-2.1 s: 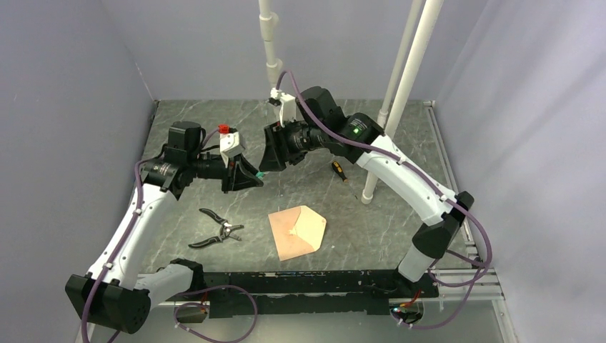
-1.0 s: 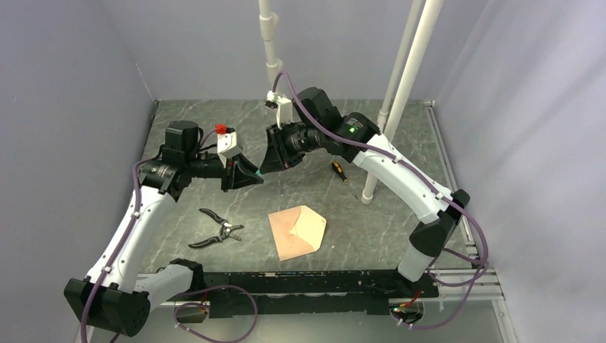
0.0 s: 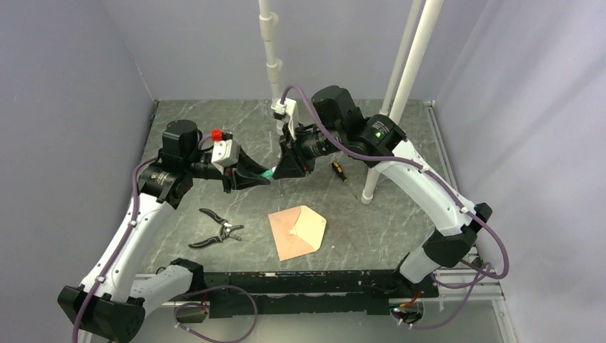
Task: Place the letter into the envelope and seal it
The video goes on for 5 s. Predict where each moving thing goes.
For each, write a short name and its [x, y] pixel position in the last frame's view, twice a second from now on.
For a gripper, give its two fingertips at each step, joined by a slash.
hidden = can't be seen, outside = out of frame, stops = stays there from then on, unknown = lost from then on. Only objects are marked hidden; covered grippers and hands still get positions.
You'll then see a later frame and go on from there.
green and white glue stick: [265, 175] [259, 177] [257, 172] [260, 166] [262, 165] [262, 166] [262, 166] [262, 161] [263, 146] stops
robot's left gripper: [269, 176]/[269, 181] [258, 179]/[259, 183] [257, 174]/[258, 178] [261, 170]/[263, 173] [263, 169]/[265, 172] [264, 170]/[265, 173] [264, 170]/[265, 173] [264, 165]/[266, 168] [267, 148]/[268, 150] [268, 144]/[269, 147] [268, 149]/[269, 152]
robot's right gripper: [276, 173]/[277, 169] [287, 121]/[291, 119] [293, 151]/[297, 150] [315, 184]/[319, 183] [321, 185]/[325, 185] [321, 189]/[325, 188] [319, 190]/[328, 188] [314, 172]/[330, 170] [288, 131]/[301, 124] [262, 137]/[269, 134] [260, 136]/[264, 134]

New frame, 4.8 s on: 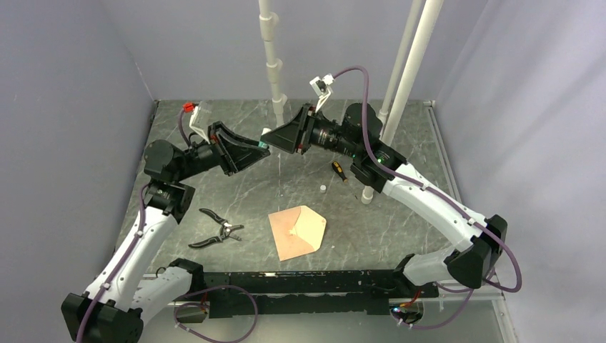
green and white glue stick: [262, 145] [264, 149] [263, 155] [264, 155] [258, 135] [253, 124] [248, 120] [244, 117] [243, 118] [244, 118] [244, 111]
robot's left gripper: [268, 147]/[269, 150] [268, 148]/[269, 155] [269, 148]/[271, 158] [272, 156]/[272, 158] [267, 136]/[268, 138] [254, 105]/[254, 106] [253, 102]/[253, 103] [250, 101]/[250, 104] [249, 107]/[251, 110] [253, 112]/[254, 113] [251, 98]/[252, 99]
robot's right gripper: [262, 136]/[266, 134] [261, 137]/[263, 136] [259, 143]/[261, 141] [259, 148]/[261, 145] [274, 146]/[285, 135] [257, 140]/[266, 130] [250, 118]/[258, 111] [248, 117]/[249, 116] [251, 129]/[252, 127] [253, 130]/[255, 128] [260, 138]/[269, 123]

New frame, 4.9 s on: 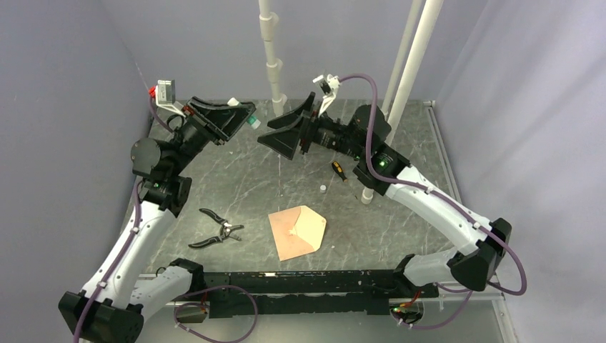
green and white glue stick: [244, 113] [241, 106] [241, 106] [240, 105] [244, 111] [241, 109] [243, 108] [242, 110] [240, 118] [245, 131] [232, 121]
robot's left gripper: [252, 103]/[253, 104] [250, 95]/[250, 96] [250, 94]/[250, 96] [248, 95]/[248, 98] [254, 104]/[253, 109] [246, 102]/[245, 106] [251, 99]/[250, 102] [252, 101]/[251, 103] [249, 111]/[250, 118] [256, 124]/[256, 133] [243, 109]/[242, 114]
robot's right gripper: [258, 137]/[267, 123] [257, 128]/[268, 110] [251, 118]/[256, 108] [250, 116]/[251, 114] [261, 116]/[261, 116] [276, 129]/[285, 110] [258, 127]/[265, 104] [254, 119]/[257, 111] [254, 127]/[255, 121] [267, 135]/[263, 127] [274, 141]/[285, 112]

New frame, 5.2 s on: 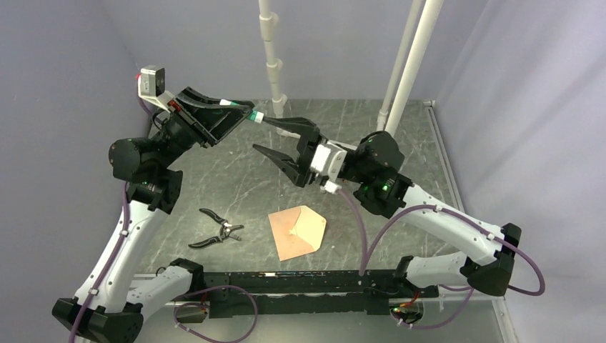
green and white glue stick: [241, 110] [241, 110] [241, 111] [242, 112] [239, 112] [236, 118] [234, 139] [228, 150] [230, 142] [234, 134] [238, 127]
robot's left gripper: [251, 103]/[250, 105] [250, 103]/[249, 105] [250, 104]/[250, 106] [251, 105]/[250, 107] [250, 104]/[249, 107] [246, 113]/[245, 120] [247, 133]/[246, 144] [239, 145]/[239, 156] [242, 128]/[243, 139] [247, 115]/[248, 125] [250, 119]/[250, 129]
robot's right gripper: [253, 145]/[261, 120] [256, 132]/[261, 120] [257, 133]/[267, 110] [253, 126]/[258, 112] [252, 123]/[256, 113] [251, 127]/[254, 119] [254, 139]/[254, 134] [267, 120]/[264, 118] [259, 126]/[251, 124] [253, 126]/[245, 122] [251, 127]/[248, 125]

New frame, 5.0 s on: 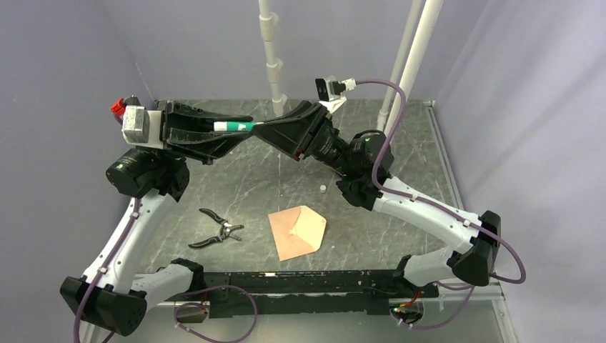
green and white glue stick: [239, 126] [247, 125] [255, 125] [264, 124] [271, 120] [272, 119] [271, 117] [272, 112] [273, 113] [268, 120] [265, 126]
robot's left gripper: [250, 119]/[250, 128] [252, 114]/[252, 145] [253, 105]/[256, 141] [258, 116]/[258, 141] [260, 108]/[262, 136] [261, 114]/[263, 127] [263, 118]/[263, 121] [265, 113]/[265, 116] [265, 113]/[265, 117] [261, 118]/[262, 122] [257, 127]/[258, 131]
robot's right gripper: [251, 126]/[248, 125] [274, 120]/[271, 118] [266, 124]/[265, 122] [273, 122]/[273, 120] [282, 116]/[282, 115] [281, 117]/[281, 116] [279, 115]/[279, 114] [262, 117]/[262, 117] [260, 117]/[260, 118] [257, 118]/[257, 119] [256, 120]/[255, 122]

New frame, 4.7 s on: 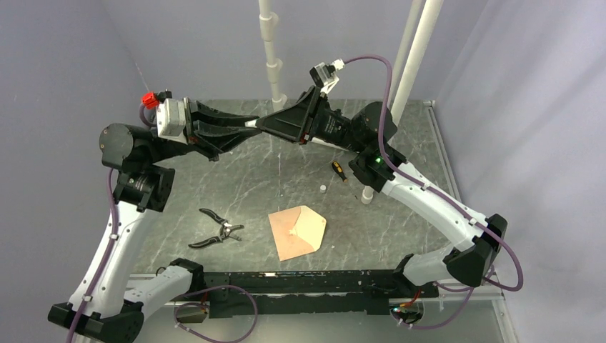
green and white glue stick: [266, 123] [263, 128] [262, 125] [262, 125] [261, 124] [262, 126] [275, 136] hidden hidden hidden hidden
robot's left gripper: [259, 122]/[260, 126] [257, 125]/[258, 129] [255, 121]/[256, 125] [254, 122]/[256, 127] [253, 120]/[255, 125] [249, 112]/[257, 136] [240, 117]/[255, 155] [255, 156]/[263, 158] [267, 210]/[269, 208] [277, 212]/[277, 211] [277, 220]/[277, 220]
robot's right gripper: [257, 120]/[255, 122] [255, 119]/[253, 122] [249, 120]/[249, 122] [249, 122]/[248, 123] [250, 121]/[249, 122] [250, 123]/[249, 123] [264, 127]/[267, 127] [292, 194]/[297, 192] [288, 230]/[293, 227] stops

